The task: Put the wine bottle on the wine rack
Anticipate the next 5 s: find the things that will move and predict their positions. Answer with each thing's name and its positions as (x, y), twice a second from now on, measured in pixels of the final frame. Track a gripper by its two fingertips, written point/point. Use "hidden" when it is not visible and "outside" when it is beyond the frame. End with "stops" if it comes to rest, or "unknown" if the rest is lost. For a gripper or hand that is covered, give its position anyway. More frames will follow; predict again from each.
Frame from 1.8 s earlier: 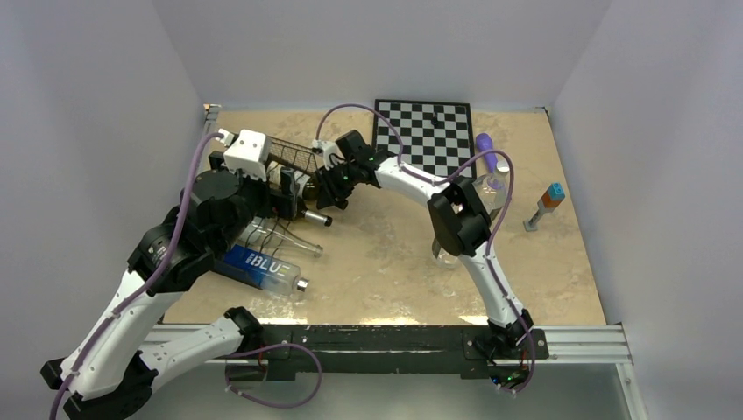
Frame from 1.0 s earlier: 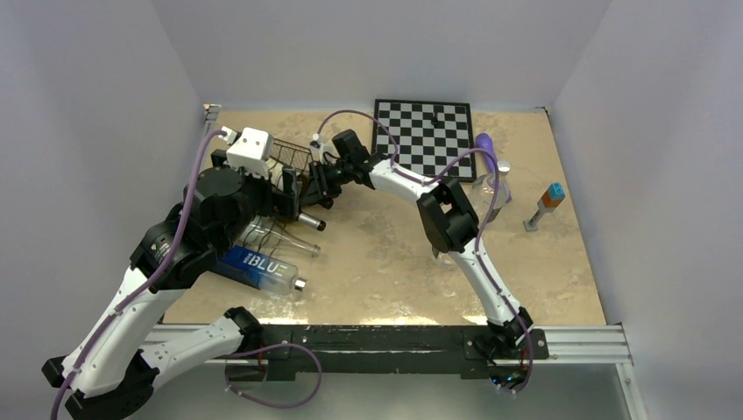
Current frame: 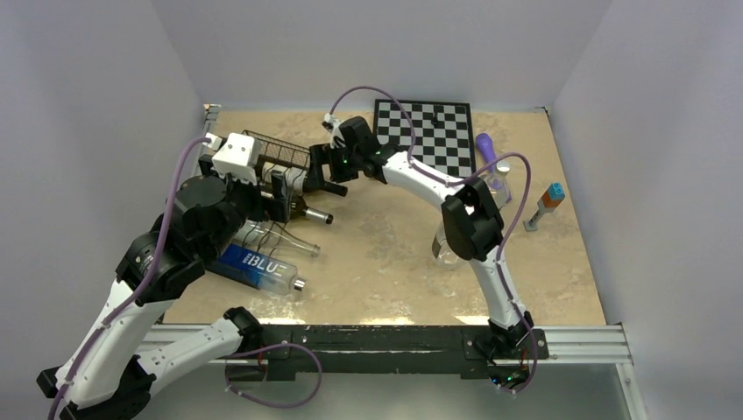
clear glass bottle with dark label: (453, 237) (453, 237) (453, 237) (453, 237) (453, 237) (453, 237) (444, 232) (424, 222) (408, 215) (389, 204) (361, 192)
robot's left gripper: (249, 175)/(292, 185) (253, 178)/(294, 192) (275, 174)/(313, 194) (295, 176)/(330, 197) (295, 184)/(330, 205) (293, 185)/(328, 205) (290, 185)/(325, 205) (287, 186)/(323, 205) (280, 185)/(317, 203) (270, 178)/(309, 195) (257, 175)/(298, 190)
robot's right gripper: (307, 186)/(330, 180) (330, 154)/(360, 143) (416, 176)/(453, 162) (449, 219)/(482, 210) (450, 229)/(471, 223) (455, 227)/(468, 224) (452, 218)/(465, 215) (437, 205)/(449, 204) (427, 200)/(438, 201) (412, 187)/(422, 188) (386, 171)/(396, 173)

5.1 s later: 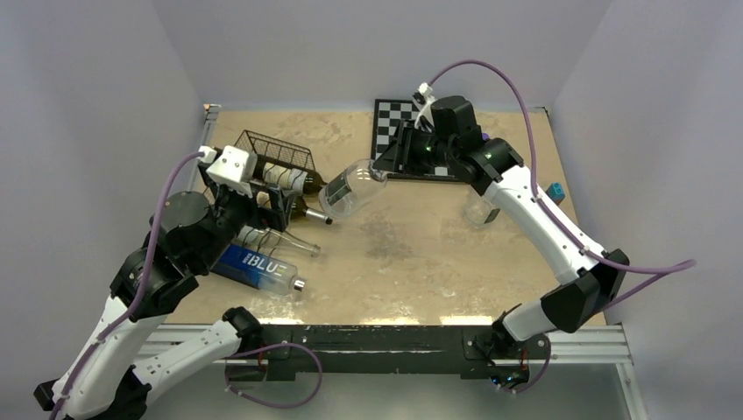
clear glass bottle with dark label: (353, 188) (316, 168) (284, 156) (262, 144) (254, 138) (255, 144) (258, 156) (261, 161) (265, 168) (266, 175) (263, 179)
robot's left gripper: (254, 175)/(295, 190) (229, 170)/(273, 185) (225, 178)/(269, 193) (230, 184)/(273, 200) (233, 193)/(275, 209) (239, 194)/(280, 209) (249, 192)/(289, 208) (258, 195)/(299, 205) (245, 207)/(282, 196) (234, 195)/(264, 177) (241, 178)/(267, 164)
robot's right gripper: (376, 165)/(386, 167) (339, 138)/(348, 140) (303, 132)/(313, 135) (283, 119)/(292, 123) (280, 109)/(287, 113) (277, 101)/(284, 106) (275, 123)/(282, 128) (285, 136)/(290, 141) (294, 151)/(298, 157) (298, 163)/(302, 170) (298, 174)/(300, 183)

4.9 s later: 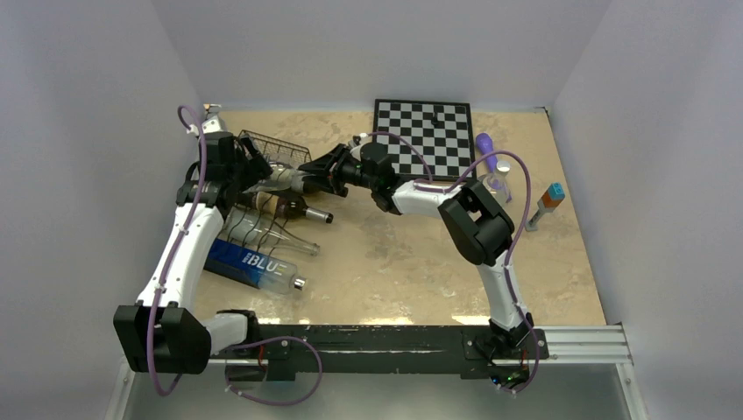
robot's left gripper: (241, 181)/(267, 166) (231, 177)/(258, 163) (228, 177)/(256, 164) (229, 179)/(258, 165) (232, 180)/(261, 166) (228, 180)/(258, 166) (194, 192)/(227, 171) (187, 245)/(219, 220) (189, 239)/(221, 216) (183, 217)/(214, 198) (178, 183)/(200, 171)
robot's right gripper: (299, 171)/(302, 180) (282, 191)/(284, 201) (274, 201)/(276, 212) (274, 203)/(276, 217) (281, 200)/(288, 224) (279, 199)/(290, 222) (303, 206)/(311, 211) (323, 203)/(325, 204) (309, 199)/(311, 199) (312, 198)/(322, 200) (351, 179)/(369, 183)

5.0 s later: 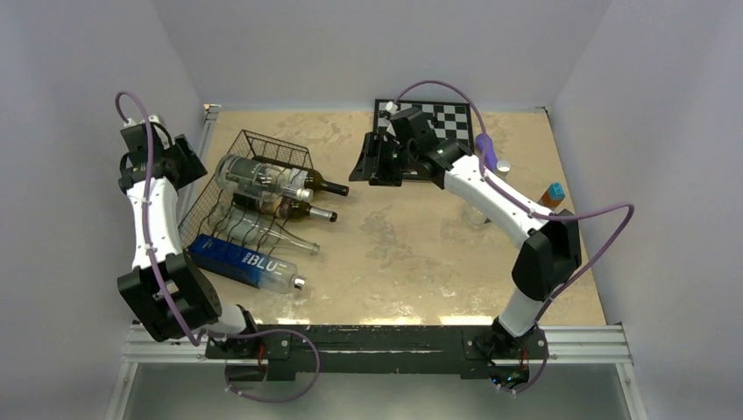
clear glass bottle with dark label: (261, 178) (261, 178) (261, 178) (263, 176) (272, 169) (284, 167) (290, 168) (290, 168) (290, 168) (283, 166) (273, 162)
dark wine bottle with white label: (296, 180) (296, 180) (296, 180) (298, 178) (306, 170) stops
dark wine bottle with silver neck: (283, 204) (283, 204) (283, 204) (285, 203) (293, 196) stops
slim clear long-necked bottle: (261, 231) (261, 231) (261, 231) (263, 229) (272, 221) (277, 217) stops
blue square bottle: (247, 265) (247, 265) (247, 265) (249, 262) (260, 254) (266, 249) stops
black wire wine rack: (248, 197) (248, 197) (248, 197) (250, 196) (257, 190) stops
robot's left gripper: (180, 182)/(202, 171) (200, 180)/(212, 176) (208, 182)/(213, 181) (215, 179)/(215, 179) (228, 170)/(228, 169) (224, 171)/(243, 162) (202, 169)/(226, 158) (276, 149)/(296, 148) (353, 185)/(365, 190) (342, 185)/(352, 189) (322, 184)/(331, 186)
robot's right gripper: (352, 179)/(370, 183) (363, 185)/(381, 188) (368, 183)/(385, 187) (371, 187)/(389, 190) (396, 176)/(418, 180) (444, 161)/(478, 166) (462, 160)/(498, 166) (466, 165)/(501, 171) (466, 176)/(500, 181) stops

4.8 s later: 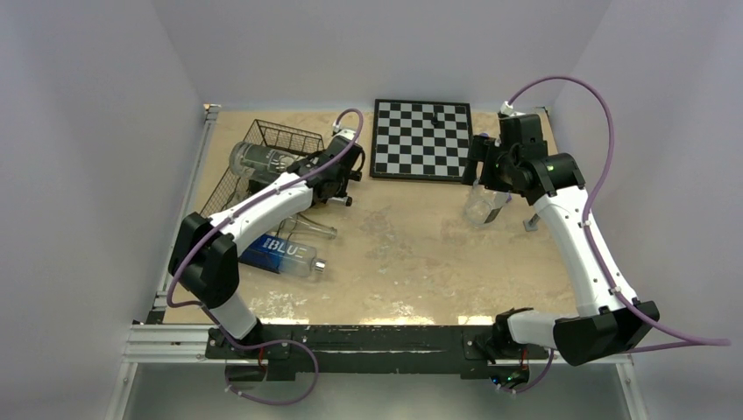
stout clear glass bottle: (488, 197) (488, 197) (488, 197) (488, 197) (488, 197) (487, 197) (485, 196) (459, 202) (435, 204) (403, 201) (365, 193)
robot's left gripper: (326, 183)/(335, 185) (322, 178)/(342, 183) (314, 163)/(346, 172) (273, 157)/(311, 167) (269, 162)/(308, 171) (269, 162)/(308, 172) (268, 162)/(307, 172) (268, 162)/(307, 173) (265, 164)/(304, 175) (259, 162)/(299, 173) (243, 151)/(286, 162)
robot's right gripper: (465, 178)/(498, 184) (465, 178)/(500, 184) (476, 170)/(513, 175) (481, 171)/(515, 178) (484, 179)/(509, 183) (486, 181)/(504, 183) (488, 180)/(500, 182) (471, 182)/(482, 185) (448, 185)/(459, 187) (421, 184)/(432, 186) (390, 174)/(400, 177)

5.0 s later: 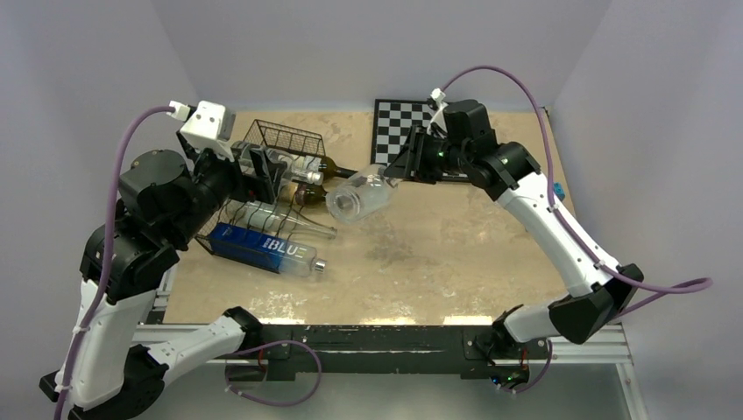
stout clear glass bottle: (361, 193) (319, 186) (273, 182) (250, 186) (238, 176) (239, 188) (240, 201) (241, 209) (243, 215) (238, 221) (233, 227)
robot's left gripper: (243, 150)/(285, 162) (237, 151)/(280, 163) (208, 148)/(254, 158) (206, 155)/(251, 167) (210, 157)/(254, 169) (212, 160)/(256, 172) (217, 163)/(261, 175) (224, 169)/(266, 180) (215, 188)/(258, 194) (213, 216)/(256, 218) (209, 220)/(252, 220)
robot's right gripper: (387, 172)/(397, 175) (340, 163)/(350, 166) (289, 161)/(299, 163) (263, 163)/(273, 166) (255, 155)/(265, 158) (250, 157)/(259, 161) (261, 176)/(269, 179) (269, 184)/(275, 189) (275, 200)/(280, 209) (264, 220)/(266, 231) (259, 229)/(261, 240)

